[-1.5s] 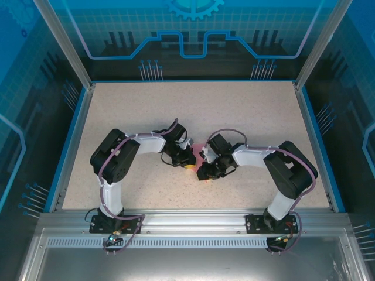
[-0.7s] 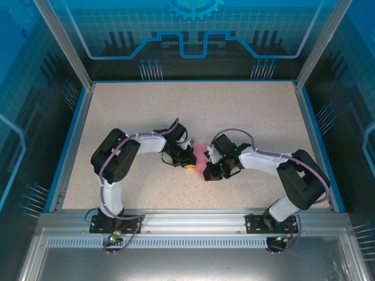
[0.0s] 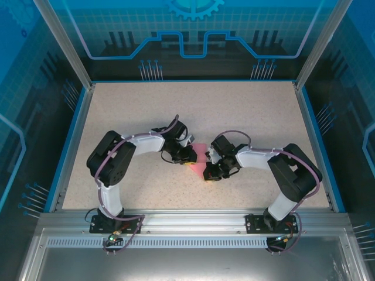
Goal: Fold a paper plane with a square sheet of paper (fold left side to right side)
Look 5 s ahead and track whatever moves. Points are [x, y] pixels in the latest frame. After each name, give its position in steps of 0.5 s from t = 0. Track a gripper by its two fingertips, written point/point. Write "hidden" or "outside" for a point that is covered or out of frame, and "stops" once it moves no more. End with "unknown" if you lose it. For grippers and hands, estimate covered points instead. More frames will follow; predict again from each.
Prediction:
robot's left gripper: [194, 163]/[196, 163] [199, 172]/[199, 172] [200, 173]/[200, 173] [199, 175]/[199, 175] [196, 170]/[196, 170] [187, 162]/[187, 162] [176, 156]/[180, 155] [182, 166]/[188, 163] [184, 166]/[191, 163] [188, 167]/[193, 165] [194, 162]/[196, 161]
robot's right gripper: [205, 180]/[205, 180] [205, 180]/[205, 180] [205, 180]/[205, 180] [206, 180]/[206, 180] [206, 180]/[206, 180] [206, 180]/[206, 180] [208, 178]/[211, 178] [206, 171]/[213, 169] [204, 167]/[207, 166] [207, 166]/[207, 166] [207, 164]/[214, 160]

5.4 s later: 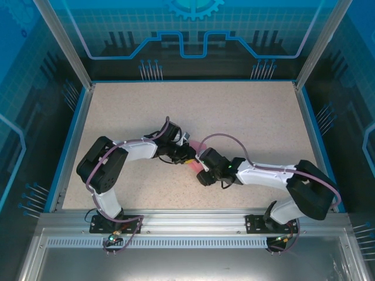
robot's left gripper: [195, 160]/[197, 159] [195, 160]/[197, 159] [193, 161]/[197, 159] [186, 155]/[193, 152] [177, 157]/[184, 153] [187, 165]/[192, 162] [192, 165]/[198, 162] [194, 163]/[199, 161] stops
robot's right gripper: [201, 177]/[209, 171] [201, 175]/[208, 170] [203, 174]/[206, 172] [204, 173]/[205, 173] [204, 174]/[204, 174] [204, 175]/[204, 175] [205, 175]/[205, 175] [205, 174]/[205, 174] [204, 173]/[206, 173] [205, 166]/[210, 166] [204, 164]/[205, 164]

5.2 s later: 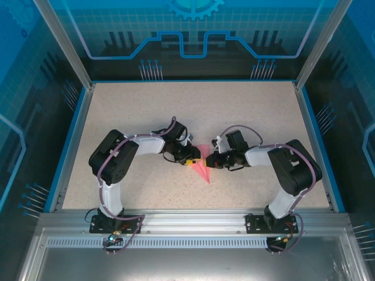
robot's left gripper: [195, 163]/[200, 160] [195, 163]/[200, 160] [195, 163]/[200, 160] [195, 163]/[200, 160] [195, 163]/[200, 160] [196, 157]/[198, 156] [203, 156]/[205, 155] [201, 158]/[203, 158] stops
robot's right gripper: [204, 164]/[204, 164] [206, 165]/[206, 165] [207, 164]/[207, 164] [208, 165]/[208, 165] [208, 165]/[208, 165] [208, 165]/[208, 165] [209, 165]/[209, 165] [209, 165]/[209, 165] [208, 160]/[210, 160] [202, 172]/[204, 172] [203, 174]/[205, 174]

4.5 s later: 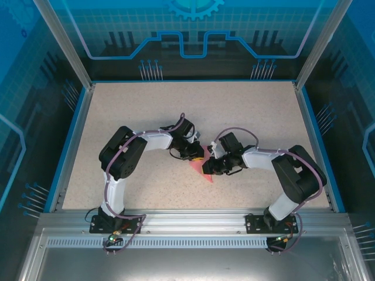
robot's left gripper: [201, 159]/[203, 158] [201, 159]/[203, 158] [201, 159]/[203, 158] [201, 159]/[203, 158] [201, 160]/[203, 159] [201, 160]/[203, 159] [201, 159]/[202, 159] [201, 159]/[203, 158] [199, 155]/[201, 155] [188, 137]/[190, 136] [200, 151]/[201, 151]
robot's right gripper: [202, 172]/[204, 172] [203, 174]/[205, 174] [204, 176]/[207, 176] [205, 178]/[207, 178] [207, 181]/[209, 181] [209, 183]/[211, 183] [209, 178]/[210, 178] [206, 175]/[206, 175] stops

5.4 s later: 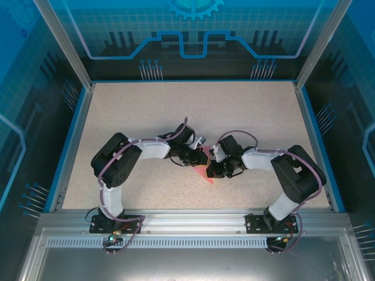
pink paper sheet: [202, 162] [202, 162] [202, 162] [203, 162] [203, 162] [204, 162] [205, 157] [205, 140] [206, 136] [208, 136] [214, 136]
robot's left gripper: [207, 165]/[208, 165] [206, 168]/[207, 168] [205, 164]/[206, 163] [199, 153]/[202, 152] [191, 149]/[195, 147] [201, 154]/[205, 152] [206, 150]/[206, 150] [204, 128]/[204, 128] [206, 125]/[206, 125] [206, 126]/[206, 126] [188, 128]/[196, 127]
robot's right gripper: [207, 176]/[207, 176] [208, 177]/[208, 177] [208, 176]/[208, 176] [207, 176]/[209, 176] [214, 165]/[225, 163] [218, 168]/[231, 166] [222, 166]/[237, 168] [221, 154]/[228, 157] [207, 151]/[212, 153] [207, 148]/[208, 148] [217, 145]/[218, 145]

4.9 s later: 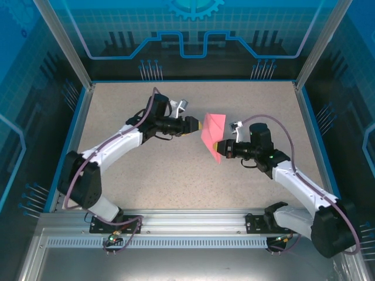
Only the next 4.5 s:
pink paper sheet: [213, 135] [217, 138] [214, 156] [214, 156] [214, 156] [214, 156] [212, 160] [210, 163] stops
robot's left gripper: [194, 130]/[201, 128] [160, 130]/[174, 129] [147, 135]/[162, 134] [157, 143]/[173, 140] [182, 154]/[193, 148] [204, 153]/[209, 150] [204, 151]/[204, 151] [202, 156]/[202, 156] [202, 157]/[202, 157] [195, 152]/[201, 153]
robot's right gripper: [214, 146]/[215, 146] [225, 150]/[226, 150] [221, 161]/[223, 158] [209, 175]/[220, 164] [215, 167]/[235, 161] [221, 163]/[238, 162] [221, 153]/[235, 152] [215, 147]/[220, 147] [215, 149]/[216, 149] [217, 149]/[217, 149]

